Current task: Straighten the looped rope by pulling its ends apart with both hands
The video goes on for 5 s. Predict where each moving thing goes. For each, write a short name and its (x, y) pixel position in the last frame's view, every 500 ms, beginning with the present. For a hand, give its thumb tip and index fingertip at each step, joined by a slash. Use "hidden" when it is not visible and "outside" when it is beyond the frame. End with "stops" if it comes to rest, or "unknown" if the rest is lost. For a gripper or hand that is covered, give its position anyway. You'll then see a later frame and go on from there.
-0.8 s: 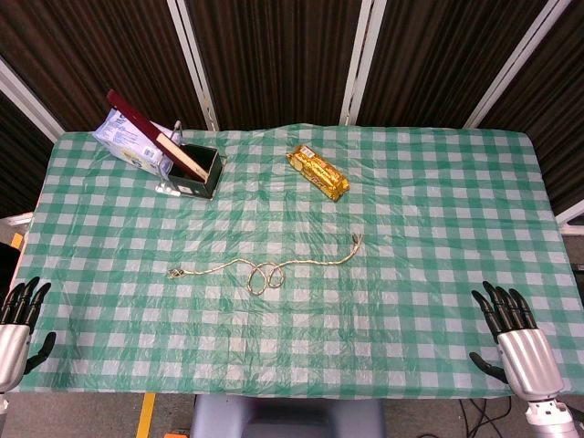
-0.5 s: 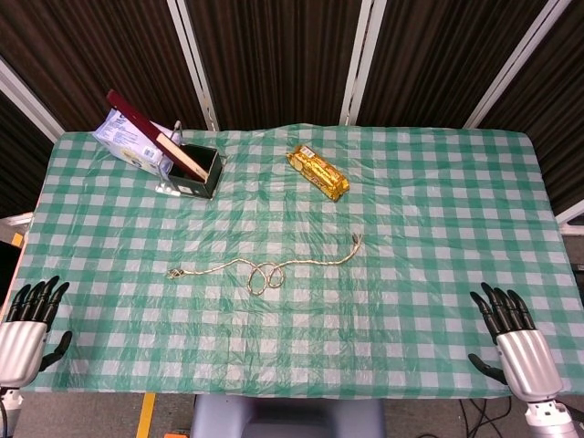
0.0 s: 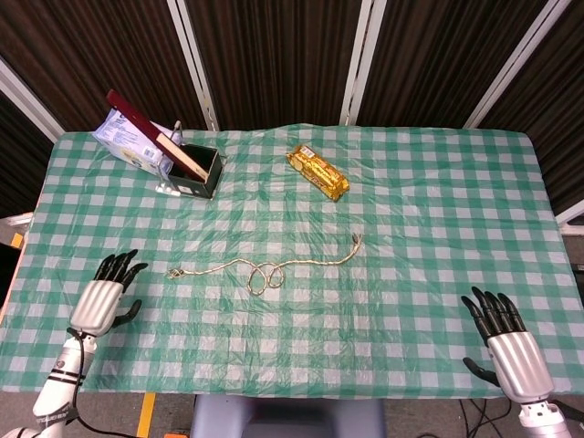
left robot hand: (140, 300)/(147, 265) (163, 285)/(168, 262) (179, 279)/(183, 264) (182, 278)/(185, 270) (181, 278)/(182, 273) (180, 279)/(182, 274) (176, 281)/(178, 276) (171, 280)/(172, 276) stops
right robot hand: (464, 359)/(462, 297) (462, 357)/(458, 295) (461, 356)/(457, 294) (461, 356)/(458, 294) (462, 356)/(458, 294) (455, 351)/(448, 291) (416, 323)/(396, 273) (375, 283)/(356, 251) (360, 264)/(348, 245) (353, 259)/(345, 248) (350, 258)/(346, 251)

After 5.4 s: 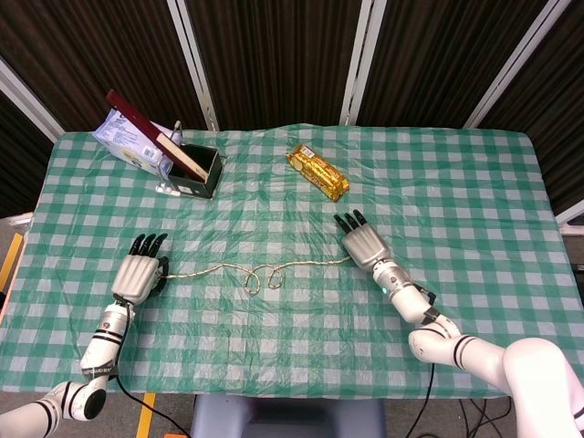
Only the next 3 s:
beige twisted rope: (263, 267) (265, 268) (279, 265) (294, 266) (302, 275) (303, 281) (305, 281)
left robot hand: (165, 278)/(166, 274) (154, 273)/(155, 269) (134, 271)/(135, 267) (125, 273)/(126, 268) (134, 278)/(136, 271) (128, 281)/(131, 258) (116, 279)/(118, 237)
right robot hand: (351, 258)/(348, 253) (373, 251)/(369, 246) (424, 254)/(422, 250) (464, 263)/(463, 259) (467, 273)/(466, 268) (464, 279)/(459, 258) (470, 285)/(458, 238)

